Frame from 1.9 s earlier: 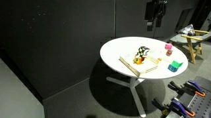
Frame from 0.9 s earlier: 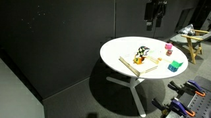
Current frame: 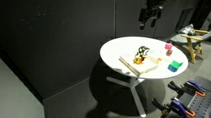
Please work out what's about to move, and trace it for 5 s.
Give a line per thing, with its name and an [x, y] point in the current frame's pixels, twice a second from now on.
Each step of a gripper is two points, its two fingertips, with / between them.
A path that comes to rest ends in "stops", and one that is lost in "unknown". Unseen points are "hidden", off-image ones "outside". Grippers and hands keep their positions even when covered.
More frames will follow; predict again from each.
gripper: [153, 27]/[143, 30] [152, 30]/[141, 32] [161, 32]/[149, 33] [165, 33]/[153, 35] [165, 33]/[154, 35] [170, 34]/[158, 35] [178, 39]/[165, 40] [179, 45]/[166, 46] [179, 52]/[167, 52] [179, 53]/[167, 53] [180, 53]/[169, 54]

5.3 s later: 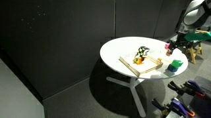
green block: [177, 65] [177, 65] [177, 65] [177, 65] [177, 65] [177, 64] [178, 63] [178, 63] [178, 57] [173, 51] [167, 48]
gripper: [182, 54]/[171, 54] [184, 56]/[174, 57] [184, 58]/[174, 60] [184, 60]/[175, 62] [184, 61]/[175, 63] [184, 62]/[175, 64] [182, 63]/[176, 65] [183, 62]/[177, 63] [183, 57]/[177, 58] [179, 51]/[172, 52] [172, 48]/[165, 48]

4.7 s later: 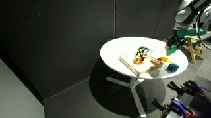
green block: [171, 49] [165, 47] [160, 45] [158, 45] [156, 45] [154, 45] [153, 48] [152, 49] stops
gripper: [177, 50]/[170, 50] [169, 47]/[163, 47] [164, 45]/[158, 45] [161, 44]/[155, 44] [158, 44]/[153, 44] [157, 45]/[152, 45] [157, 46]/[151, 46] [158, 45]/[149, 45] [157, 42]/[148, 42] [156, 40]/[146, 40] [155, 42]/[145, 42]

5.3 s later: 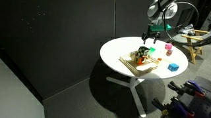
black checkered soft cube: [143, 52] [143, 52] [143, 52] [143, 52] [143, 52] [144, 52] [145, 51] [147, 49] [151, 46] [157, 44] [163, 44]
gripper: [154, 43]/[145, 44] [153, 46]/[144, 47] [152, 47]/[144, 49] [152, 47]/[144, 49] [153, 48]/[144, 50] [151, 50]/[146, 51] [149, 50]/[148, 51] [150, 48]/[149, 48] [153, 45]/[153, 45] [159, 44]/[158, 44] [165, 43]/[164, 43]

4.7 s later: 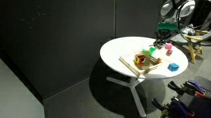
black checkered soft cube: [159, 44] [165, 44] [171, 44] [176, 44] [180, 47] [182, 50] [183, 51] [183, 50] [182, 51] [181, 54] [180, 57]
gripper: [161, 43]/[160, 43] [166, 43]/[166, 43] [172, 43]/[171, 43] [177, 43]/[176, 43] [180, 47]/[179, 47] [183, 49]/[182, 49] [184, 50]/[183, 50] [183, 50]/[183, 49] [183, 50]/[182, 50] [182, 52]/[181, 52] [185, 52]/[178, 52]

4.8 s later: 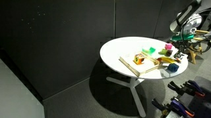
gripper: [184, 52]/[180, 52] [186, 51]/[176, 51] [183, 47]/[171, 47] [177, 45]/[166, 45] [170, 46]/[160, 47] [166, 48]/[157, 50] [162, 50]/[155, 52] [161, 50]/[155, 53] [162, 51]/[155, 53] [164, 52]/[158, 55] [168, 52]/[162, 55]

